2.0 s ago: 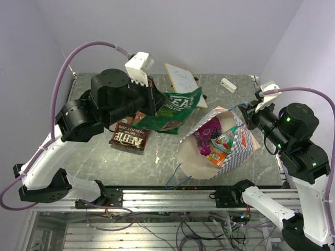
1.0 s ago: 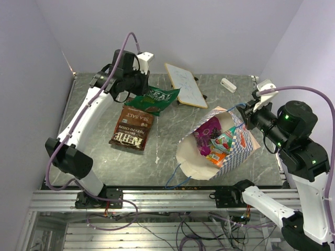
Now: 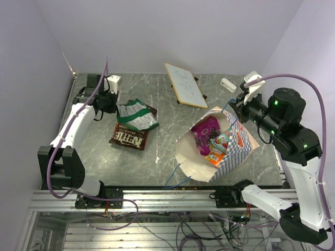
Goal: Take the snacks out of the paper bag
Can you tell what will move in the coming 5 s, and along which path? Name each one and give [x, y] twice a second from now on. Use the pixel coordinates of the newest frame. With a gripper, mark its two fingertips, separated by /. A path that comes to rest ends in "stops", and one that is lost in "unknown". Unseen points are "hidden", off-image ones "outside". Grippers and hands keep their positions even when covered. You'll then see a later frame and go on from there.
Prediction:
green chip bag: [137, 116] [135, 117] [133, 122] [133, 123] [133, 123] [133, 121] [131, 118] [135, 119] stops
robot's left gripper: [116, 109]/[116, 109] [112, 114]/[112, 114] [98, 118]/[115, 112] [133, 107]/[148, 111] [139, 111]/[148, 113] [143, 111]/[143, 111] [135, 102]/[135, 102] [138, 103]/[138, 103] [120, 98]/[134, 92] [174, 130]/[185, 132] [200, 151]/[209, 155]

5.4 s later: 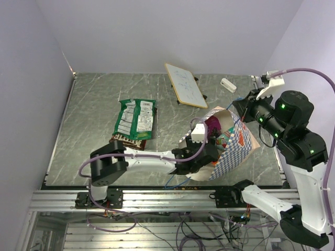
purple snack pouch: [208, 135] [208, 134] [212, 131] [211, 134] [210, 141] [194, 122] [155, 98] [142, 99] [137, 108] [128, 108] [130, 111]
orange snack packet: [216, 156] [217, 156] [214, 155] [219, 163] [214, 163] [210, 159] stops
teal Fox's candy bag: [225, 140] [225, 140] hidden [228, 149] [224, 149] [218, 145] [219, 139] stops
robot's left gripper: [201, 146]/[216, 147] [194, 147]/[210, 145] [206, 138]/[207, 138] [211, 136]/[211, 136] [210, 141]/[210, 141] [194, 120]/[194, 120] [148, 86]/[148, 86] [138, 90]/[138, 90] [132, 108]/[132, 108] [121, 103]/[121, 103] [133, 112]/[133, 112]
robot's right gripper: [234, 101]/[234, 101] [234, 103]/[234, 103] [232, 103]/[233, 103] [239, 101]/[239, 101] [241, 99]/[242, 99] [239, 98]/[239, 98] [238, 97]/[239, 97] [239, 97]/[240, 96] [239, 97]/[239, 97] stops

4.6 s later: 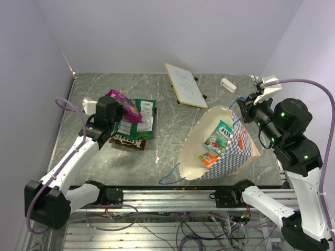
purple snack pouch: [125, 107] [132, 112] [127, 117] [128, 122] [129, 126] stops
teal Fox's candy bag: [220, 138] [220, 138] [220, 138] [220, 138] [219, 139] [219, 139] [219, 139] [216, 143] stops
blue checkered paper bag: [219, 145] [219, 145] [218, 146] [218, 146] [217, 146] [217, 146] [217, 147] [214, 150] stops
robot's left gripper: [124, 104]/[124, 104] [130, 111]/[130, 111] [124, 118]/[124, 118] [128, 126]/[128, 123] [130, 140]/[129, 133] [131, 144]/[130, 128] [123, 132]/[127, 115] [148, 123]/[158, 114] [157, 133]/[168, 132] [166, 139]/[177, 141] [187, 152]/[199, 158]
robot's right gripper: [237, 98]/[238, 98] [237, 99]/[238, 99] [235, 100]/[235, 99] [233, 99]/[233, 99] [233, 102]/[233, 101] [233, 101]/[233, 101] [231, 101]/[232, 101] [206, 121]/[206, 120] [207, 130]/[207, 130] [210, 119]/[210, 119] [212, 115]/[213, 114]

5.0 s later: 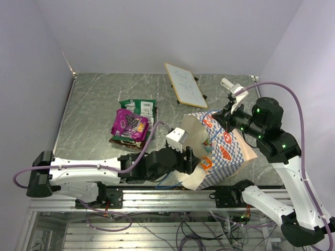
orange snack packet: [208, 163] [208, 163] [209, 163] [211, 162] [216, 161] [215, 160] [198, 132] [180, 105] [161, 87] [146, 91] [135, 99]
teal Fox's candy bag: [215, 144] [215, 144] [216, 143] [217, 142] [220, 141] [222, 143] [222, 142] [221, 141] stops
blue checkered paper bag: [214, 150] [215, 150] [216, 149] [216, 149] [218, 147] [220, 143] [219, 143] [218, 143] [218, 142] [221, 139] [223, 136]
robot's left gripper: [188, 152]/[200, 158] [188, 164]/[195, 171] [199, 156]/[211, 168] [201, 156]/[211, 169] [211, 159]/[211, 160] [204, 157]/[204, 157] [194, 150]/[194, 150] [174, 120]/[174, 120] [149, 88]/[149, 88] [135, 90]/[135, 90] [130, 98]/[130, 98]
robot's right gripper: [212, 115]/[213, 115] [217, 116]/[217, 116] [220, 112]/[221, 112] [223, 112]/[223, 111] [224, 111]/[224, 111] [223, 115]/[224, 114] [227, 114]/[227, 114] [228, 113]/[228, 112] [231, 111]/[232, 111] [228, 109]/[228, 108] [221, 113]/[222, 113]

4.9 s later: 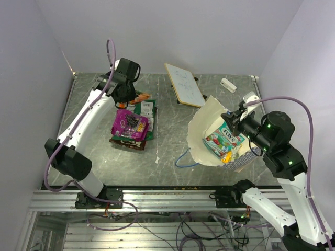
orange snack packet: [135, 99] [136, 101] [136, 107] [135, 107] [135, 105] stops
teal Fox's candy bag: [224, 140] [224, 140] [224, 140] [224, 140] [224, 140] [224, 140] [224, 140] [224, 140] [224, 138] [224, 116] [217, 126]
blue checkered paper bag: [223, 136] [224, 135] [224, 135] [224, 134] [224, 134] [224, 134] [224, 134] [224, 137] [223, 138] [224, 121] [217, 131]
yellow snack bar: [226, 157] [226, 157] [226, 156] [226, 156] [226, 156] [226, 156] [226, 156] [226, 156] [225, 155] [223, 133] hidden
robot's left gripper: [130, 98]/[130, 98] [131, 99]/[131, 99] [132, 108]/[133, 108] [134, 119]/[143, 115] [136, 115]/[149, 108] [157, 125]/[170, 121] [190, 139]/[200, 143] [189, 151]/[197, 155] [192, 149]/[201, 154] [204, 142]/[214, 147] [192, 147]/[201, 154]
robot's right gripper: [221, 114]/[222, 113] [223, 112]/[223, 112] [224, 112]/[225, 112] [222, 113]/[223, 113] [222, 113]/[222, 113] [222, 112]/[223, 111] [220, 112]/[221, 112] [234, 101]/[235, 101] [242, 93]/[243, 92] [245, 74]/[245, 73] [212, 128]/[212, 128]

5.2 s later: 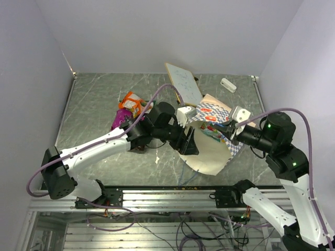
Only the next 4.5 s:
teal Fox's candy bag: [215, 130] [214, 129] [214, 128] [214, 127] [214, 127] [215, 130] [217, 137] [220, 151] [207, 146] [180, 128]
blue checkered paper bag: [214, 135] [216, 135] [215, 135] [216, 137] [216, 137] [216, 136] [216, 137] [219, 141] stops
yellow snack bar: hidden [225, 138] [225, 138] hidden [225, 137] [224, 139] [224, 142] hidden hidden [217, 141]
small light-green packet: hidden [231, 140] [229, 139] hidden [231, 139] [230, 139] [230, 139] [233, 137] [230, 132] [229, 132]
robot's left gripper: [190, 146]/[198, 153] [202, 153]/[209, 166] [205, 147]/[216, 159] [206, 137]/[219, 147] [206, 122]/[220, 129] [210, 125]/[215, 128] [212, 135]/[212, 135] [217, 148]/[217, 148] [205, 152]/[205, 152] [172, 123]/[172, 123]
robot's right gripper: [213, 125]/[213, 125] [216, 116]/[216, 116] [216, 113]/[216, 113] [218, 114]/[218, 113] [217, 114]/[218, 113] [218, 114]/[218, 114] [218, 113]/[218, 112] [223, 111]/[224, 110] [230, 107]/[230, 107] [230, 107]/[231, 107]

